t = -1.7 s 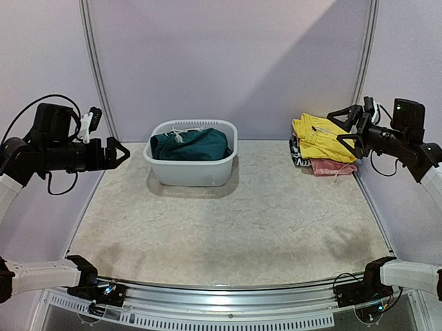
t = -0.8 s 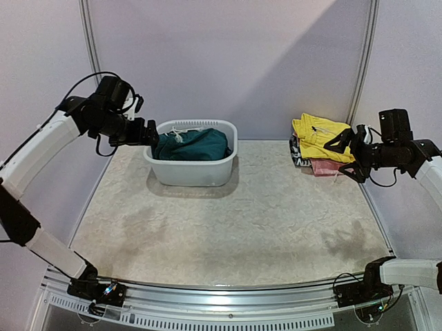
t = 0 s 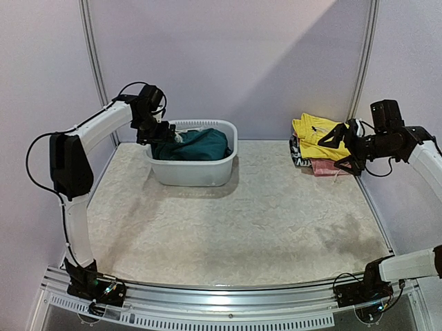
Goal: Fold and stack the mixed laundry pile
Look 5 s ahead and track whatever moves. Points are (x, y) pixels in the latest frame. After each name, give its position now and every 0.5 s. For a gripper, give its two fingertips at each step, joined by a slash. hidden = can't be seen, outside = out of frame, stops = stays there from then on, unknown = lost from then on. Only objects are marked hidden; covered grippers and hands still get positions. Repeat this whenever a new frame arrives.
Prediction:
dark green shorts: (191, 147) (191, 147) (192, 146) (193, 143) (193, 114) (215, 71) (209, 190) (203, 255) (202, 262) (202, 261) (202, 257)
robot's left gripper: (151, 142)/(173, 142) (160, 144)/(181, 143) (176, 140)/(181, 139) (182, 127)/(183, 127) (196, 73)/(196, 73) (196, 8)/(196, 7) (139, 91)/(138, 90) (113, 225)/(128, 209) (98, 237)/(123, 225) (108, 253)/(134, 244) (121, 242)/(146, 233)
robot's right gripper: (318, 143)/(334, 164) (312, 145)/(328, 164) (310, 146)/(326, 165) (310, 135)/(326, 154) (324, 107)/(337, 128) (338, 94)/(348, 117) (334, 108)/(346, 130) (312, 177)/(331, 196) (263, 235)/(291, 240) (255, 256)/(277, 258) (267, 243)/(273, 244)

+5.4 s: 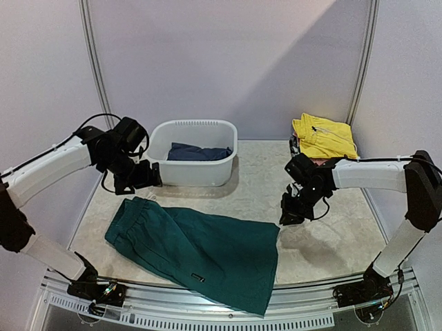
white laundry basket: (191, 152) (191, 152) (191, 152) (194, 151) (177, 155) (144, 158) (125, 156) (121, 151) stops
navy blue garment: (198, 154) (198, 154) (198, 154) (200, 152) (177, 156) (144, 159) (126, 156) (124, 150) stops
robot's left gripper: (134, 192)/(161, 185) (129, 177)/(153, 171) (143, 149)/(159, 143) (151, 152)/(153, 151) (133, 158)/(135, 157) (110, 178)/(111, 176) (105, 176)/(105, 174) (108, 169)/(110, 153) (84, 176)/(91, 150) (83, 211)/(97, 193) (102, 247)/(113, 234)
robot's right gripper: (281, 222)/(283, 223) (287, 199)/(294, 202) (287, 203)/(296, 206) (290, 203)/(299, 206) (290, 201)/(299, 205) (297, 205)/(306, 208) (306, 210)/(315, 214) (307, 210)/(317, 214) (292, 215)/(309, 218) (273, 256)/(291, 252) (269, 274)/(287, 271)

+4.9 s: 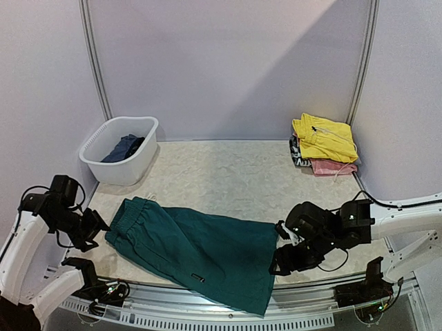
dark green shorts: (201, 248) (201, 247) (202, 247) (202, 247) (202, 246) (202, 246) (201, 245) (201, 245) (201, 232) (213, 197) (229, 165)
robot's left gripper: (99, 243)/(110, 229) (110, 245)/(116, 231) (116, 239)/(120, 226) (117, 234)/(121, 222) (122, 225)/(122, 222) (121, 222)/(121, 221) (120, 225)/(120, 224) (116, 220)/(116, 220) (102, 187)/(102, 186) (94, 135)/(94, 135) (81, 114)/(81, 113)
robot's right gripper: (270, 273)/(288, 269) (268, 283)/(286, 281) (264, 283)/(282, 282) (264, 284)/(282, 283) (257, 300)/(271, 299) (255, 306)/(266, 305) (255, 303)/(263, 303) (263, 295)/(264, 295) (296, 213)/(296, 213) (328, 129)/(328, 129) (363, 92)/(363, 92)

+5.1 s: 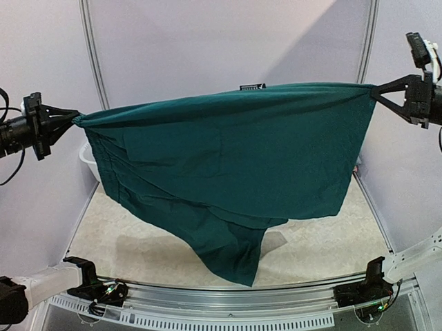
dark green shorts: (231, 164) (218, 172) (221, 204) (215, 210) (215, 210) (215, 210) (215, 211) (216, 211) (219, 213) (224, 216) (240, 217)
robot's left gripper: (79, 113)/(79, 112) (73, 105)/(72, 104) (128, 163)/(128, 163) (131, 171)/(138, 145) (144, 185)/(155, 173) (159, 211)/(171, 206) (153, 221)/(166, 217) (150, 221)/(162, 218) (155, 222)/(166, 219) (146, 222)/(162, 218) (132, 222)/(154, 217)
robot's right gripper: (371, 91)/(371, 91) (374, 79)/(374, 79) (299, 119)/(299, 119) (284, 120)/(304, 125) (286, 179)/(303, 182) (272, 211)/(283, 216) (259, 218)/(268, 224) (266, 221)/(266, 221) (270, 204)/(270, 204) (294, 203)/(294, 203) (303, 215)/(329, 222)

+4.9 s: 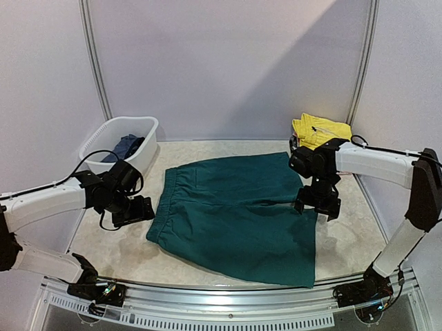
dark green shorts: (240, 217) (240, 217) (240, 217) (242, 216) (244, 214) (244, 214) (239, 211) (234, 207) (238, 196) (243, 185) (243, 178)
robot's left gripper: (132, 221)/(154, 216) (141, 231)/(158, 227) (141, 240)/(152, 236) (148, 240)/(157, 237) (156, 236)/(158, 235) (157, 235)/(157, 235) (153, 235)/(153, 235) (145, 232)/(145, 232) (145, 207)/(146, 207) (152, 187)/(152, 187) (155, 168)/(155, 168)
robot's right gripper: (302, 213)/(328, 219) (299, 221)/(321, 227) (303, 241)/(320, 248) (308, 272)/(324, 277) (306, 278)/(319, 285) (309, 282)/(311, 283) (311, 274)/(312, 274) (315, 249)/(316, 249) (316, 192)/(317, 192) (316, 158)/(317, 158) (307, 142)/(307, 142)

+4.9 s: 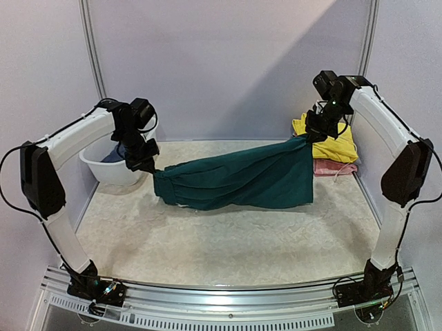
dark green shorts: (243, 177) (240, 179) (240, 178) (241, 174) (241, 172) (240, 173) (240, 174) (237, 184) (231, 215) (229, 234) (229, 234)
robot's left gripper: (154, 172)/(154, 171) (161, 164)/(161, 164) (167, 164)/(167, 163) (173, 158)/(173, 158) (171, 156)/(182, 144) (174, 139)/(188, 125) (198, 173)/(212, 165) (193, 193)/(207, 187) (173, 238)/(190, 236) (125, 223)/(151, 217) (132, 223)/(153, 218)
robot's right gripper: (308, 142)/(309, 142) (305, 151)/(305, 151) (295, 156)/(295, 156) (292, 149)/(293, 149) (286, 135)/(294, 142) (283, 121)/(297, 130) (264, 170)/(275, 172) (268, 191)/(278, 193) (274, 236)/(287, 236) (275, 216)/(296, 218) (279, 203)/(302, 205)

